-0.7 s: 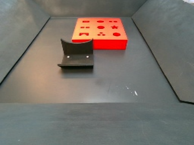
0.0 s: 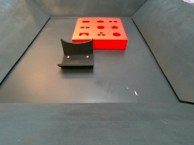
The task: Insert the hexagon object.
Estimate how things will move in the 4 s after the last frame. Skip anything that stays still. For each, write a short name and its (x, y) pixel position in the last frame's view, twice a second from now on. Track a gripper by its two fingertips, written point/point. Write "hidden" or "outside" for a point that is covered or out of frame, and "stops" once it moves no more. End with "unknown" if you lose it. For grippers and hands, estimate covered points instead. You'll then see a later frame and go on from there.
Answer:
brown hexagonal peg: hidden hidden hidden (117, 12) (117, 18) (118, 22) (119, 24) (118, 28) (116, 31)
robot gripper: outside outside outside (112, 9)/(122, 7) (113, 15)/(121, 13) (114, 20)/(122, 17) (116, 22)/(123, 19) (114, 26)/(122, 24) (112, 30)/(119, 28)

